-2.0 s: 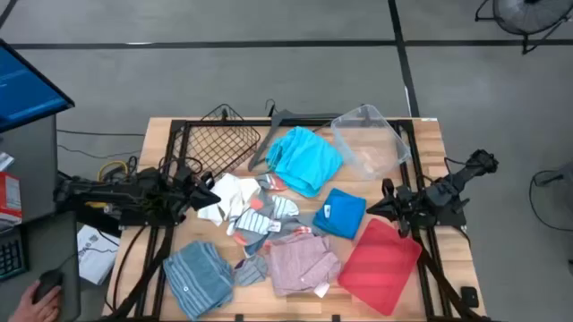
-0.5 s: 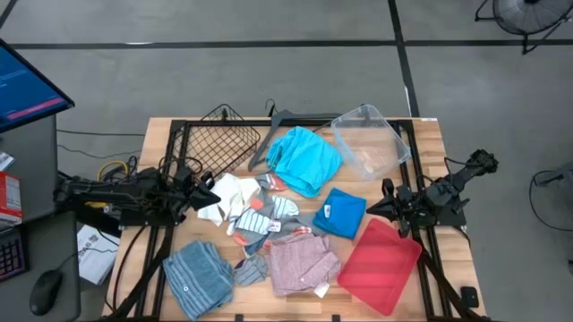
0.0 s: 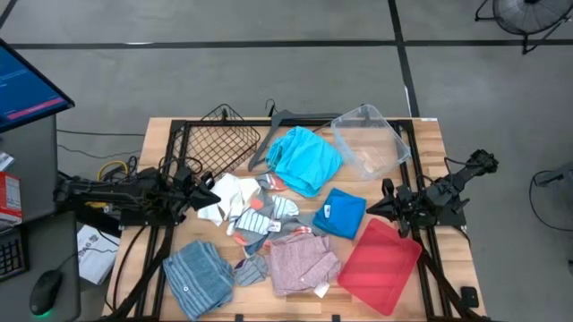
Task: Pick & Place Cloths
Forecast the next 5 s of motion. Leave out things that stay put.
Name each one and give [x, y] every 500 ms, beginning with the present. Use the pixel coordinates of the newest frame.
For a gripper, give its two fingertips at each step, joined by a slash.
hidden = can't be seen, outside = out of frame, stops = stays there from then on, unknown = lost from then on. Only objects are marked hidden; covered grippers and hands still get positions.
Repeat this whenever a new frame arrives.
robot's left gripper: [221, 200]/[220, 200] [221, 200]/[221, 200] [219, 199]/[219, 199] [210, 193]/[210, 193] stops
robot's right gripper: [366, 211]/[366, 211] [366, 211]/[366, 211] [366, 210]/[366, 210] [367, 208]/[367, 208] [392, 180]/[392, 180] [375, 174]/[375, 173] [328, 200]/[330, 189] [302, 239]/[304, 221] [304, 244]/[307, 226] [310, 242]/[311, 224] [304, 243]/[304, 223]

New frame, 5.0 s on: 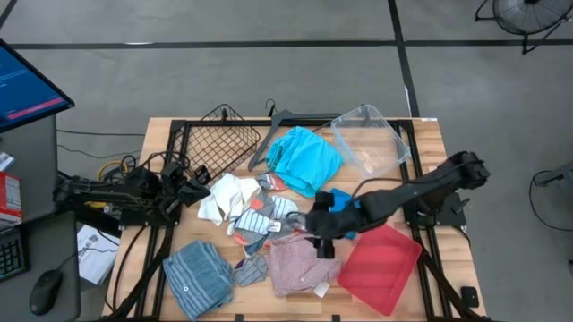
dark blue folded cloth: [340, 213] [340, 213] [340, 213] [340, 213] [340, 213] [340, 213] [340, 213] [340, 213] [338, 213] [334, 207] [329, 202]
robot's left gripper: [211, 193]/[211, 193] [217, 195]/[217, 196] [221, 197]/[221, 197] stops
robot's right gripper: [306, 241]/[306, 221] [302, 253]/[302, 231] [303, 251]/[304, 230] [303, 245]/[308, 226] [324, 221]/[340, 210] [320, 205]/[339, 204] [320, 201]/[339, 201] [321, 209]/[339, 209] [332, 212]/[337, 212] [330, 209]/[332, 209] [321, 201]/[324, 201]

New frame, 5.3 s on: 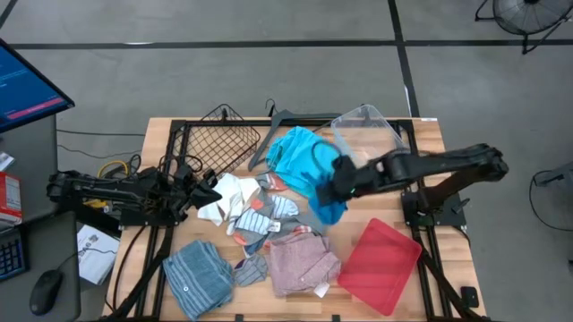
dark blue folded cloth: [327, 199] [349, 161] [372, 124] [370, 135] [369, 146] [369, 149] [368, 150] stops
robot's right gripper: [321, 188]/[323, 188] [349, 130]/[351, 129] [367, 118]/[369, 116] [365, 129]/[367, 128] [365, 140]/[367, 139] [365, 144]/[368, 142] [357, 147]/[369, 139] [338, 124]/[350, 112] [305, 173]/[310, 155] [288, 172]/[286, 154] [292, 149]/[288, 133]

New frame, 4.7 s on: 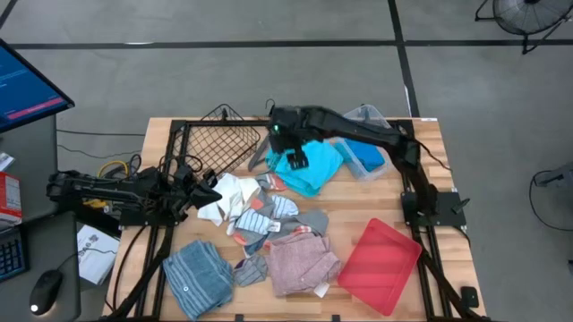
turquoise folded shorts: [304, 161] [304, 161] [304, 162] [304, 163] [303, 168] [300, 173] [299, 175] [299, 174] [299, 174] [299, 174] [304, 163]
robot's right gripper: [287, 153]/[283, 136] [295, 151]/[290, 137] [294, 157]/[289, 143] [287, 151]/[285, 142] [290, 154]/[290, 154] [287, 168]/[286, 167] [280, 161]/[281, 146] [295, 158]/[299, 140] [300, 168]/[304, 151] [301, 163]/[301, 162] [294, 157]/[295, 155]

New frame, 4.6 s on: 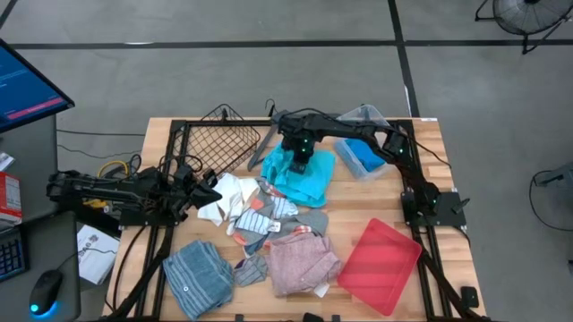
turquoise folded shorts: [299, 174] [305, 161] [311, 149] [339, 137] [358, 131] [362, 136] [365, 140] [360, 142] stops
clear plastic bin: [370, 141] [370, 141] [370, 141] [370, 141] [369, 142] [366, 142] [364, 143] [358, 144] stops
robot's right gripper: [300, 164]/[300, 163] [294, 154]/[295, 153] [313, 137]/[314, 136] [352, 126]/[354, 125] [369, 112]/[371, 111] [390, 132]/[392, 132] [373, 136]/[374, 135] [364, 142]/[366, 141] [354, 130]/[369, 126] [351, 142]/[354, 143] [344, 141]/[344, 141]

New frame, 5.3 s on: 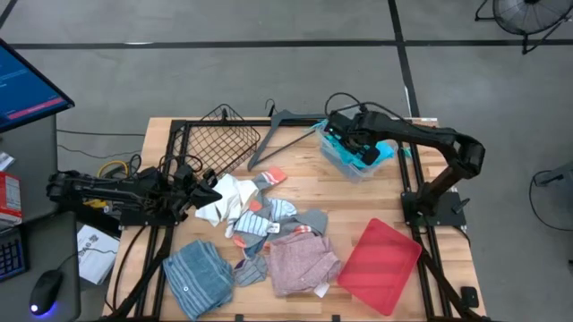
dark blue folded cloth: [355, 156] [357, 156] [365, 156] [367, 157] [367, 157] [368, 154] stops
turquoise folded shorts: [358, 142] [360, 143] [370, 145] [373, 147] [373, 147] [373, 146] [376, 142] stops
clear plastic bin: [357, 144] [360, 144] [370, 144] [372, 144] [372, 145] [374, 142] stops
robot's right gripper: [347, 143]/[347, 144] [352, 153]/[352, 153] [364, 157]/[364, 157] [357, 134]/[364, 138] [342, 126]/[351, 116] [336, 138]/[342, 129] [350, 127]/[351, 127] [372, 140]/[372, 140] [364, 143]/[364, 143] [365, 151]/[366, 152] [364, 141]/[373, 145]

